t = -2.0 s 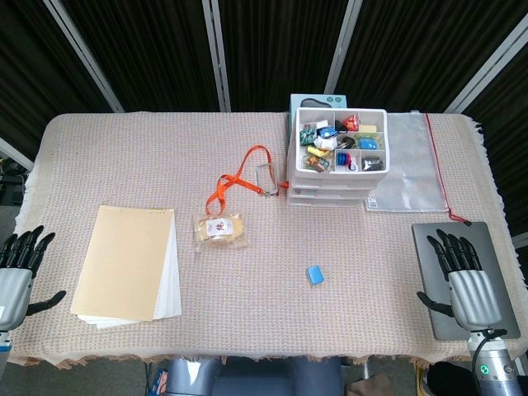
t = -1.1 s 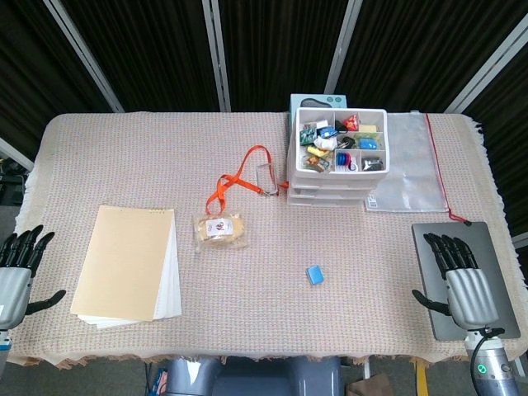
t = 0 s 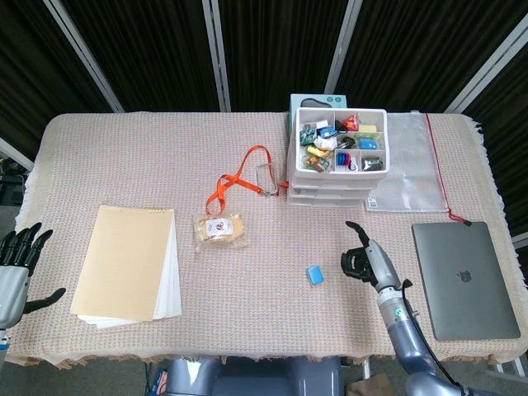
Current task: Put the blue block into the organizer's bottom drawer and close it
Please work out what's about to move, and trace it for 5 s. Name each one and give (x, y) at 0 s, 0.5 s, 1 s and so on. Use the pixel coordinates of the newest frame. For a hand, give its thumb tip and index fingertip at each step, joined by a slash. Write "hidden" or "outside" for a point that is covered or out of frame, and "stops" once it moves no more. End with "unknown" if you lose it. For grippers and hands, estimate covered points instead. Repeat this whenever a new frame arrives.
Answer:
clear bottom drawer: (327, 182) (327, 182) (327, 182) (327, 182) (327, 182) (327, 182) (326, 183) (323, 188) (323, 198) (319, 210) (316, 221)
right robot hand: (345, 254)/(346, 222) (316, 244)/(319, 221) (314, 232)/(318, 213) (314, 224)/(316, 211) (314, 216)/(315, 205) (318, 210)/(315, 203) (315, 209)/(313, 203) (313, 214)/(310, 209) (312, 225)/(308, 220) (307, 237)/(302, 230) (305, 247)/(297, 240)

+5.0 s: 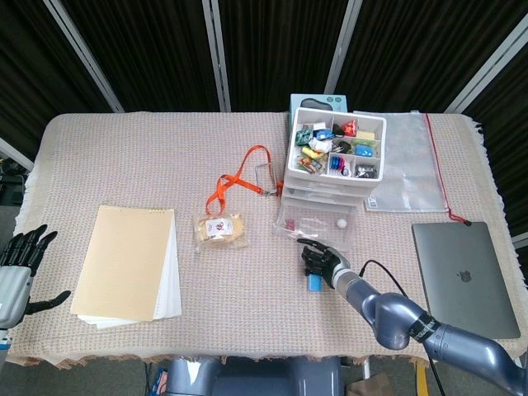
blue block: (314, 282) (314, 285) (314, 285) (314, 285) (314, 285) (314, 285) (314, 285) (312, 282) (317, 254) (334, 220) (321, 229)
right robot hand: (305, 247)/(297, 240) (304, 252)/(295, 246) (296, 263)/(294, 242) (318, 289)/(317, 248) (318, 310)/(313, 276) (314, 299)/(311, 271) (318, 297)/(314, 272) (315, 292)/(314, 272) (319, 265)/(318, 244) (336, 232)/(338, 211) (335, 233)/(341, 198)

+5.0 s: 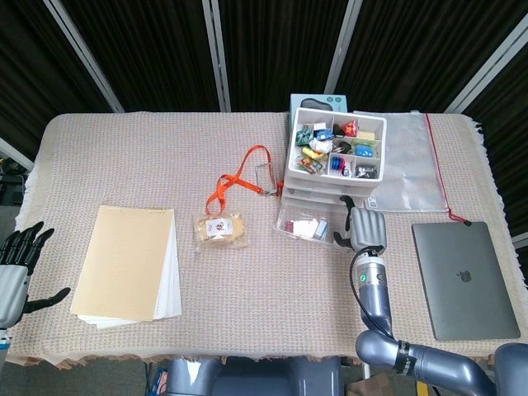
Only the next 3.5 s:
blue block: (321, 229) (321, 229) (321, 229) (321, 229) (322, 226) (325, 216) hidden hidden
clear bottom drawer: (316, 221) (316, 221) (316, 221) (316, 221) (316, 219) (319, 208) (322, 194) (324, 184)
right robot hand: (335, 233)/(341, 198) (326, 251)/(323, 215) (344, 237)/(330, 239) (328, 246)/(314, 250) (325, 240)/(313, 244) (332, 226)/(319, 229) (339, 210)/(327, 212) (346, 198)/(334, 200)

